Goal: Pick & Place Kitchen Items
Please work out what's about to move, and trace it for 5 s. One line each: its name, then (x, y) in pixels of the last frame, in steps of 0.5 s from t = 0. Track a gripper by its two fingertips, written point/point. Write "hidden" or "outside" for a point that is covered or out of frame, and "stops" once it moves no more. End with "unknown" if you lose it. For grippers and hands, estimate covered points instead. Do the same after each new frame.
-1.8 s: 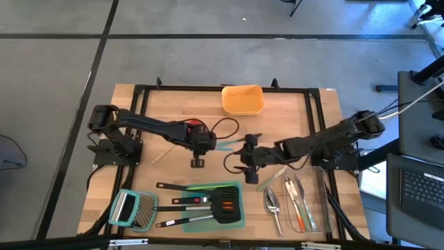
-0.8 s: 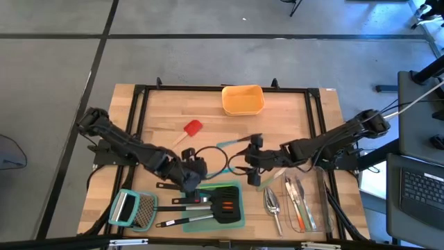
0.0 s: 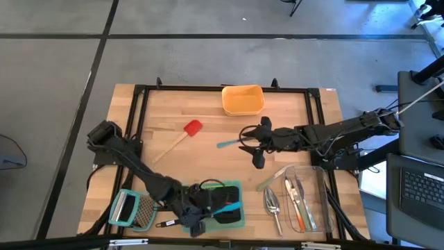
teal spatula: (217, 212) (212, 224) stops
robot's left gripper: (211, 214)/(211, 214) (209, 225)/(209, 225) (205, 229)/(205, 230) (206, 224)/(207, 229) (212, 214)/(212, 221) (212, 173)/(214, 179) (197, 140)/(200, 145) (226, 133)/(228, 136) (228, 132)/(229, 137) (230, 138)/(231, 143) (229, 141)/(230, 146)
robot's right gripper: (239, 147)/(242, 135) (240, 149)/(243, 137) (241, 150)/(243, 137) (241, 150)/(244, 138) (245, 154)/(246, 141) (251, 168)/(249, 156) (252, 170)/(250, 158) (250, 166)/(249, 153) (245, 151)/(247, 138) (245, 146)/(248, 135) (247, 142)/(249, 131)

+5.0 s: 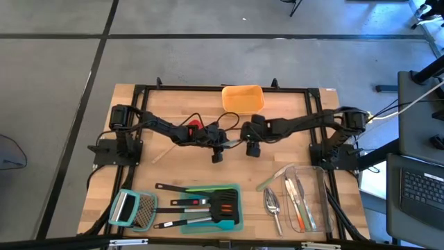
robot's right gripper: (247, 142)/(249, 131) (246, 145)/(248, 135) (246, 143)/(247, 139) (245, 145)/(246, 142) (245, 146)/(246, 144) (244, 150)/(248, 142) (247, 154)/(252, 146) (248, 152)/(252, 147) (249, 150)/(252, 145) (251, 148)/(251, 148) (253, 154)/(253, 154)

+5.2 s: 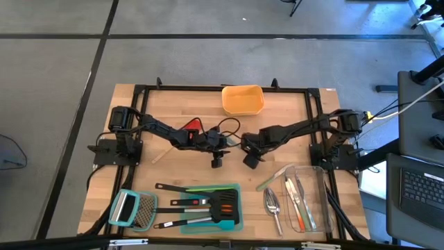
blue-handled knife: (242, 145) (243, 147) (244, 148) (245, 151) (248, 153) (248, 156) (246, 159) (244, 161) stops
robot's left gripper: (230, 146)/(230, 151) (230, 145)/(230, 150) (229, 146)/(230, 151) (238, 132)/(239, 135) (240, 137)/(240, 139) (246, 147)/(246, 147) (242, 150)/(242, 152) (237, 148)/(235, 154) (236, 153)/(232, 159) (235, 151)/(232, 156) (231, 151)/(230, 156)
robot's right gripper: (253, 154)/(253, 154) (252, 154)/(252, 154) (245, 157)/(247, 149) (247, 160)/(251, 151) (246, 167)/(250, 159) (249, 171)/(252, 163) stops

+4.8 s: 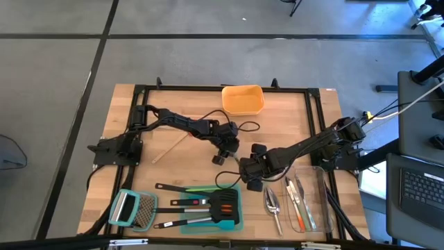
blue-handled knife: (242, 163) (243, 161) (243, 155) (239, 152) (236, 151) (235, 151) (234, 151) (234, 151) (233, 152) (232, 152) (230, 162)
robot's left gripper: (232, 151)/(230, 155) (230, 152)/(230, 156) (229, 151)/(231, 154) (225, 152)/(228, 155) (223, 153)/(226, 157) (224, 153)/(225, 157) (222, 155)/(223, 159) (221, 156)/(221, 161) (219, 157)/(220, 162) (218, 159)/(218, 164) (211, 162)/(210, 165)
robot's right gripper: (249, 172)/(250, 163) (249, 171)/(251, 162) (251, 169)/(253, 160) (254, 168)/(255, 159) (256, 166)/(256, 157) (255, 164)/(254, 155) (253, 157)/(253, 148) (256, 153)/(257, 144) (247, 152)/(247, 143) (245, 148)/(245, 140) (246, 146)/(246, 139)

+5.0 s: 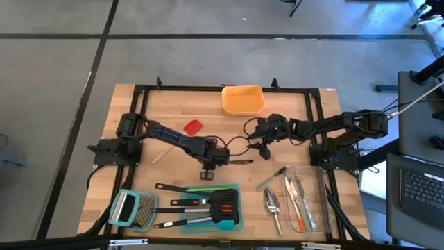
blue-handled knife: (230, 162) (235, 161) stops
robot's left gripper: (211, 162)/(210, 165) (212, 157)/(212, 161) (214, 155)/(213, 159) (214, 156)/(214, 160) (215, 156)/(215, 159) (215, 155)/(215, 158) (217, 154)/(217, 158) (220, 151)/(219, 155) (220, 153)/(219, 158) (225, 157)/(224, 162) (226, 155)/(225, 160)
robot's right gripper: (246, 146)/(246, 139) (246, 154)/(246, 146) (242, 159)/(241, 151) (240, 161)/(239, 153) (240, 161)/(239, 153) (240, 159)/(240, 154) stops

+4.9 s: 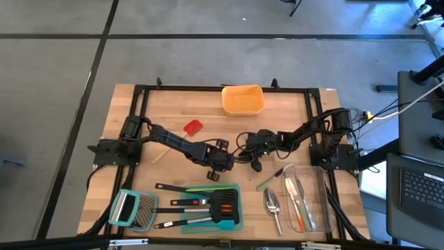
robot's left gripper: (226, 156)/(225, 161) (227, 156)/(226, 160) (229, 149)/(229, 154) (224, 140)/(225, 144) (226, 142)/(226, 146) stops
robot's right gripper: (241, 161)/(241, 157) (241, 164)/(240, 157) (240, 165)/(240, 155) (239, 163)/(241, 153) (239, 158)/(242, 151) (239, 155)/(241, 147) (239, 152)/(241, 144) (239, 156)/(240, 148) stops

